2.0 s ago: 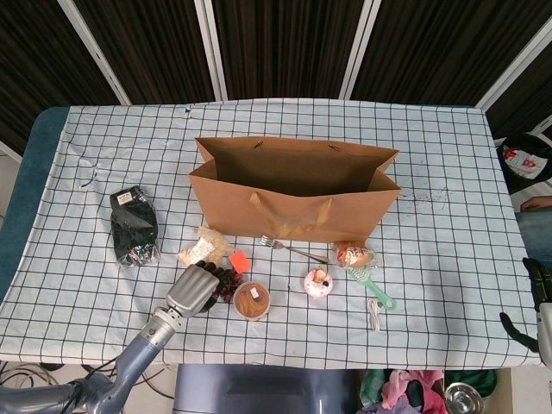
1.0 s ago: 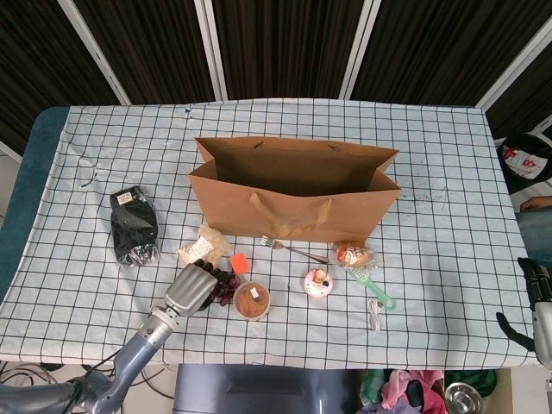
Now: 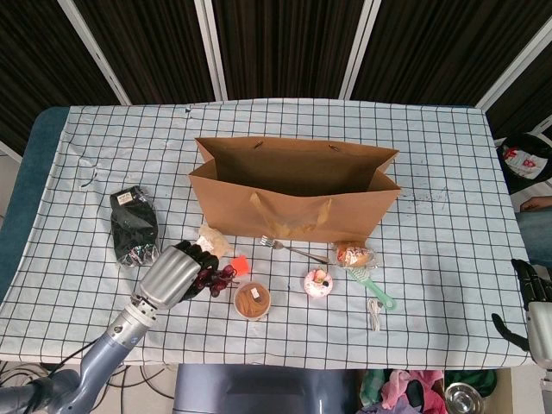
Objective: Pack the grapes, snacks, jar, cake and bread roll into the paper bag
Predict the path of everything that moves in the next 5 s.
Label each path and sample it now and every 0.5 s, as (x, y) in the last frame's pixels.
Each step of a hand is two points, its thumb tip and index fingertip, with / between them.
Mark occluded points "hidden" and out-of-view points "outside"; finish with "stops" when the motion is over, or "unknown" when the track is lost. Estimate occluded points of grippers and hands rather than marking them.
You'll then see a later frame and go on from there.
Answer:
bunch of dark red grapes: (207, 278) (231, 237) (293, 171) (310, 182) hidden hidden hidden hidden hidden hidden hidden
clear packet of yellow snacks: (204, 252) (204, 252) (204, 252) (204, 252) (204, 252) (204, 252) (204, 252) (204, 252) (205, 251) (207, 249) (195, 244)
left robot hand: (196, 292)/(212, 273) (217, 251)/(234, 228) (275, 184)/(295, 158) (288, 179)/(326, 131) (245, 180)/(274, 117) (116, 241)/(115, 180) (125, 273)/(125, 216) (190, 273)/(193, 223) (205, 274)/(209, 227) (208, 263)/(207, 229) (191, 258)/(195, 228)
right robot hand: (493, 314)/(513, 260) (501, 313)/(522, 260) (513, 310)/(537, 258) (521, 308)/(547, 255) (517, 307)/(543, 255) (507, 309)/(529, 256) (506, 309)/(528, 257) (519, 307)/(546, 255) (513, 307)/(538, 255) stops

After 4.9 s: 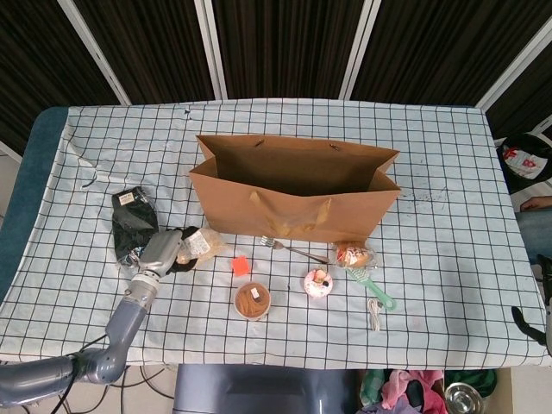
clear packet of yellow snacks: (199, 246) (180, 238) (210, 200) (260, 163) (279, 180) hidden hidden hidden hidden hidden hidden
left robot hand: (196, 260)/(198, 230) (174, 254)/(180, 220) (199, 218)/(209, 179) (249, 183)/(259, 141) (256, 187)/(267, 122) (216, 201)/(221, 129) (180, 278)/(200, 222) (197, 316)/(229, 272) (232, 319)/(267, 281) (246, 316)/(277, 282) (251, 313)/(281, 280)

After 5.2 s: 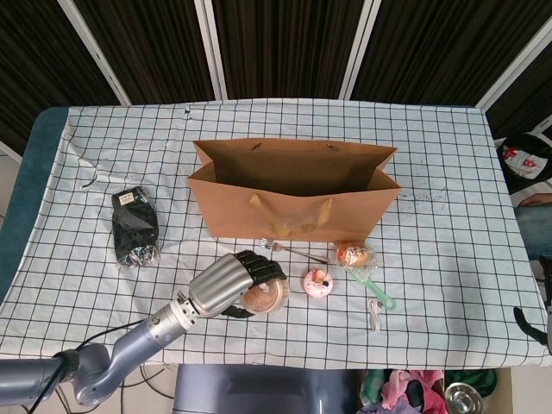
clear jar with brown contents: (264, 293) (277, 227) (281, 165) (275, 170) (280, 193) stops
left robot hand: (254, 313)/(286, 278) (260, 253)/(299, 207) (274, 192)/(302, 140) (269, 189)/(294, 139) (253, 190)/(270, 131) (143, 216)/(146, 159) (71, 269)/(69, 217) (61, 285)/(59, 234) (58, 282)/(54, 231) (52, 278)/(46, 226) (53, 277)/(46, 225)
right robot hand: (517, 308)/(542, 257) (515, 308)/(540, 257) (517, 308)/(543, 257) (518, 308)/(544, 257) (517, 308)/(542, 257) (508, 311)/(529, 259) (451, 315)/(456, 259) (374, 321)/(356, 267) (331, 314)/(303, 266) (310, 301)/(280, 258) (317, 302)/(291, 264)

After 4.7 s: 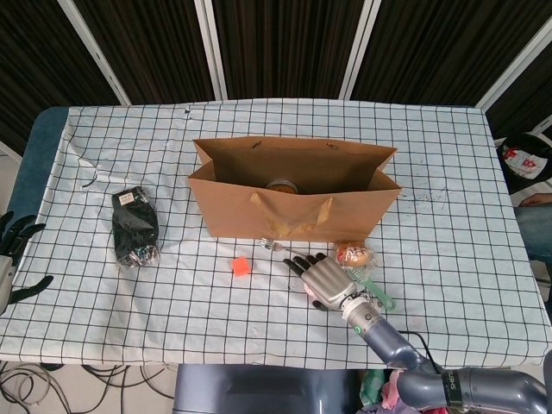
small pink cake: (318, 283) (318, 283) (318, 284) (326, 268) (382, 230) (375, 184) (344, 149) (332, 182) (336, 211) hidden hidden
right robot hand: (314, 303)/(285, 260) (318, 301)/(295, 266) (322, 299)/(304, 270) (329, 285)/(314, 254) (380, 250)/(373, 210) (372, 206)/(366, 162) (344, 172)/(331, 128) (337, 189)/(318, 134) (378, 193)/(370, 118) (478, 227)/(490, 155) (413, 277)/(410, 217)

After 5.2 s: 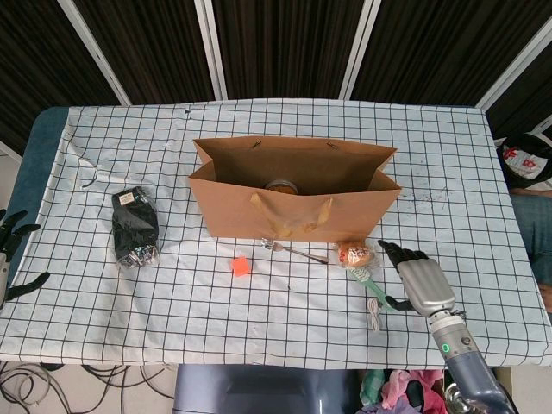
wrapped bread roll: (355, 256) (355, 256) (355, 256) (355, 256) (355, 256) (354, 256) (354, 258) (419, 250) (503, 179) (392, 148) (314, 160)
right robot hand: (386, 298)/(379, 241) (367, 297)/(354, 245) (362, 287)/(349, 240) (358, 281)/(347, 241) (354, 273)/(345, 241) (351, 268)/(344, 242) (352, 268)/(346, 242) (419, 265)/(417, 236) (497, 198)/(503, 164) (392, 163)/(387, 130) (323, 173)/(310, 143)

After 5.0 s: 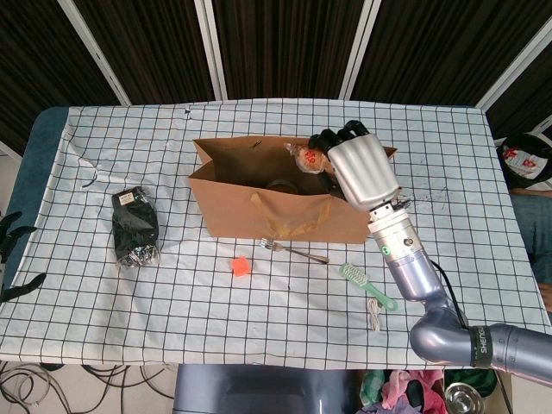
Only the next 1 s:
right robot hand: (323, 173)/(310, 143) (321, 192)/(301, 124) (436, 198)/(442, 126)

